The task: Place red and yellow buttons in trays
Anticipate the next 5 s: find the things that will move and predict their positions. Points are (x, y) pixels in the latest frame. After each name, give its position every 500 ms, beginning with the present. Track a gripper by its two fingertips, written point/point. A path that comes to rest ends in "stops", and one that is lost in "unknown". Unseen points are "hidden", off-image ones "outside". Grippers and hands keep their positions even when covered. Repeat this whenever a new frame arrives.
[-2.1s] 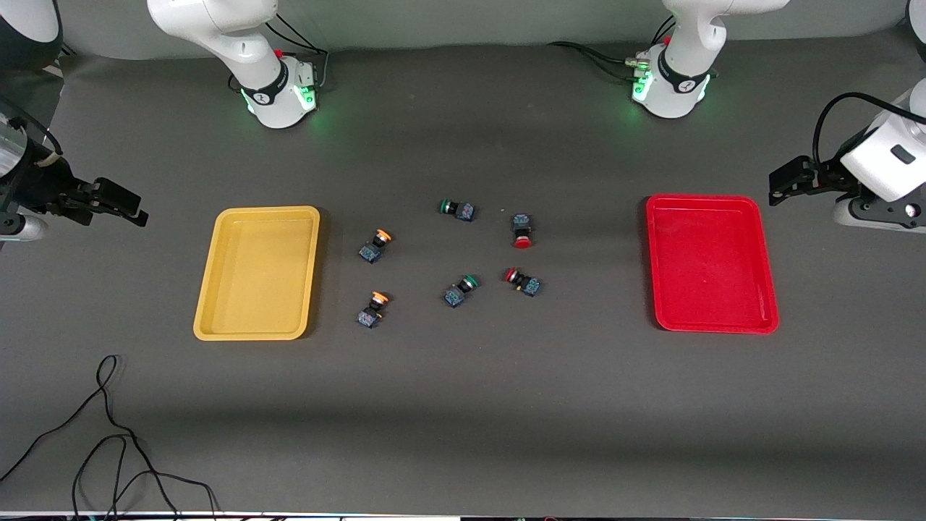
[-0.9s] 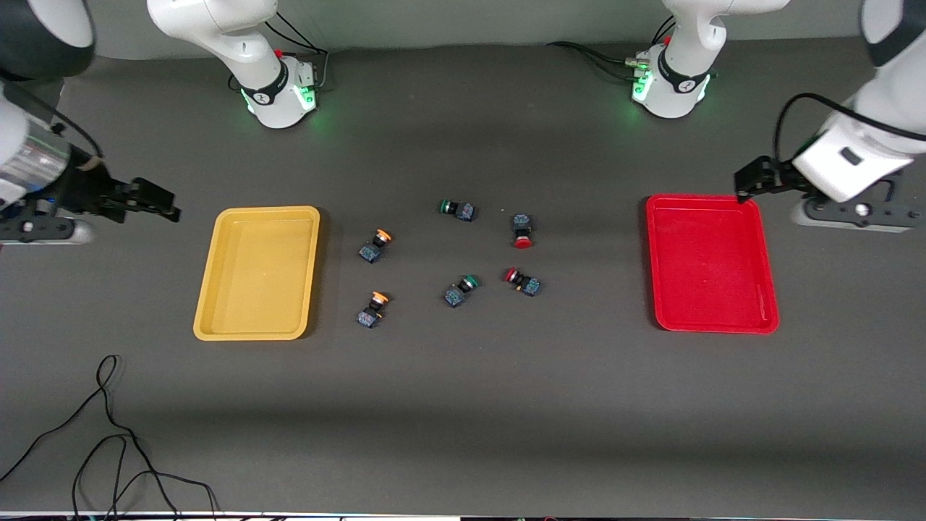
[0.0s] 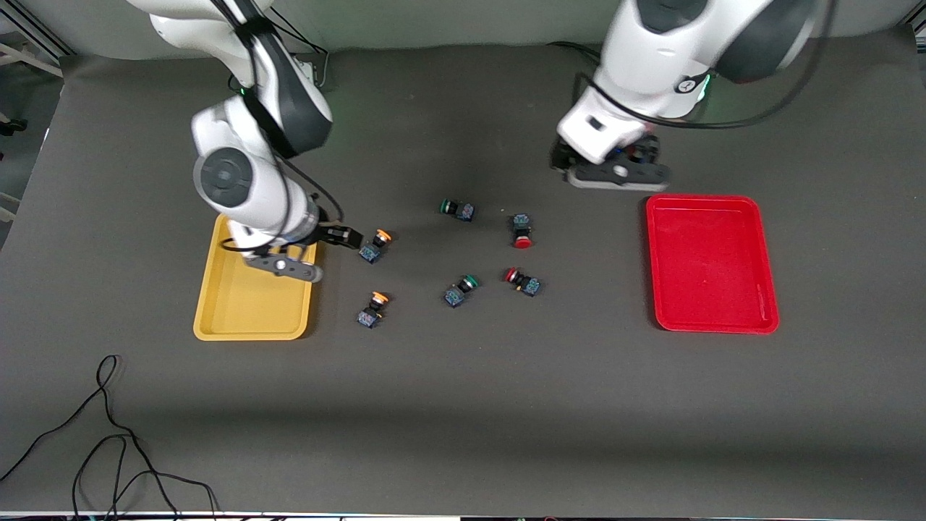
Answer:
yellow-capped push button: (375, 245) (375, 245) (375, 245) (375, 245) (372, 244) (368, 243) (315, 246) (256, 247) (252, 251) (257, 253) (260, 252)
red-capped push button: (521, 230) (521, 230) (521, 230) hidden hidden hidden hidden (692, 237) (695, 257) (682, 267) (683, 269)
robot's left gripper: (564, 175)/(617, 178) (516, 175)/(564, 180) (502, 209)/(542, 212) (502, 224)/(538, 228) (507, 227)/(536, 229) (515, 233)/(531, 233) (548, 233)/(568, 231) (680, 244)/(702, 243) (687, 263)/(705, 264) (679, 266)/(714, 269) (692, 262)/(740, 260)
robot's right gripper: (314, 234)/(355, 244) (343, 229)/(376, 243) (358, 237)/(388, 253) (366, 244)/(382, 253) (367, 246)/(380, 253) (365, 243)/(378, 250) (308, 246)/(323, 252) (249, 247)/(264, 251) (246, 251)/(260, 255) (253, 252)/(267, 256) (247, 251)/(273, 258)

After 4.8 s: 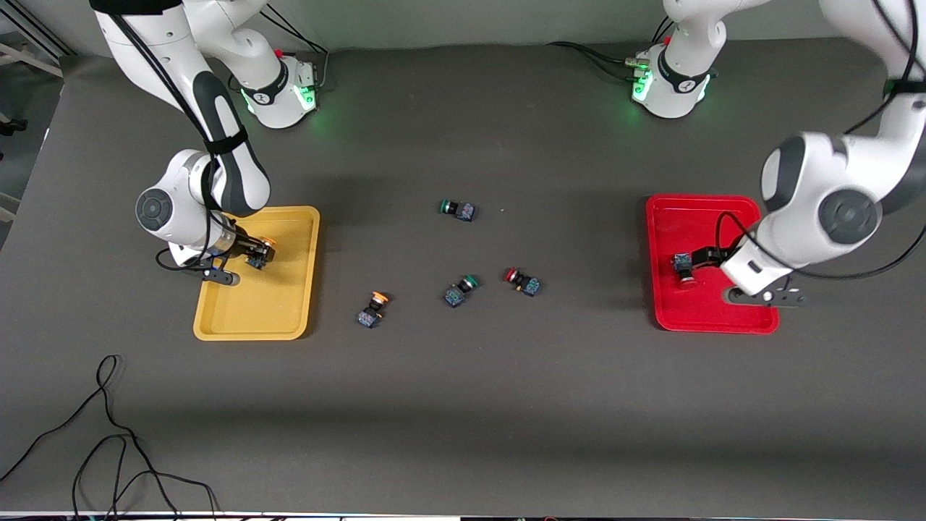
yellow-capped push button: (373, 308) (373, 308) (373, 308) (373, 308) (373, 308) (373, 308) (373, 308) (369, 307) (344, 295) (313, 281) (283, 266)
red-capped push button: (522, 281) (522, 281) (522, 281) (524, 282) (527, 284) (530, 285) (644, 240) (727, 249) (744, 255) (738, 258) (731, 262)
robot's left gripper: (700, 264)/(745, 265) (615, 256)/(661, 250) (525, 275)/(562, 258) (518, 302)/(545, 277) (521, 295)/(535, 281) (536, 295)/(549, 285) (617, 257)/(637, 254) (742, 255)/(762, 255) (727, 264)/(746, 266) (739, 267)/(782, 271) (797, 234)/(853, 236)
robot's right gripper: (252, 252)/(270, 257) (243, 253)/(275, 261) (243, 257)/(276, 264) (220, 264)/(260, 273) (274, 273)/(315, 286) (334, 297)/(371, 311) (348, 299)/(381, 313) (355, 303)/(380, 313) (361, 305)/(375, 311) (335, 286)/(352, 293) (283, 259)/(302, 265)

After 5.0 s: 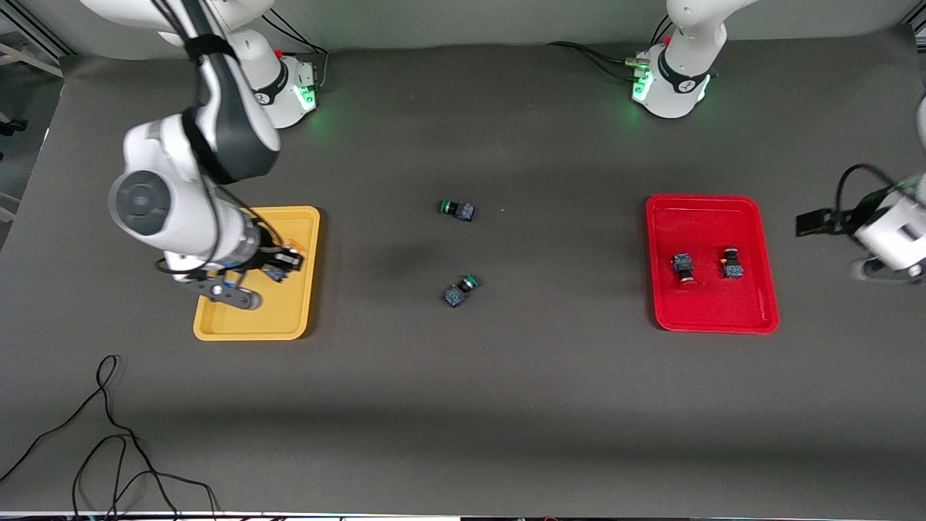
yellow-capped push button: (281, 265) (259, 276) (269, 283) stops
robot's left gripper: (802, 230)/(859, 232) (802, 207)/(864, 211) (781, 206)/(842, 213) stops
robot's right gripper: (277, 259)/(296, 265) (253, 273)/(270, 277) (264, 281)/(280, 283) (260, 283)/(290, 287) (251, 281)/(286, 286) (220, 258)/(257, 262) (174, 223)/(218, 223) (135, 166)/(183, 163) (114, 141)/(164, 139) (98, 196)/(151, 197) (100, 214)/(153, 214)

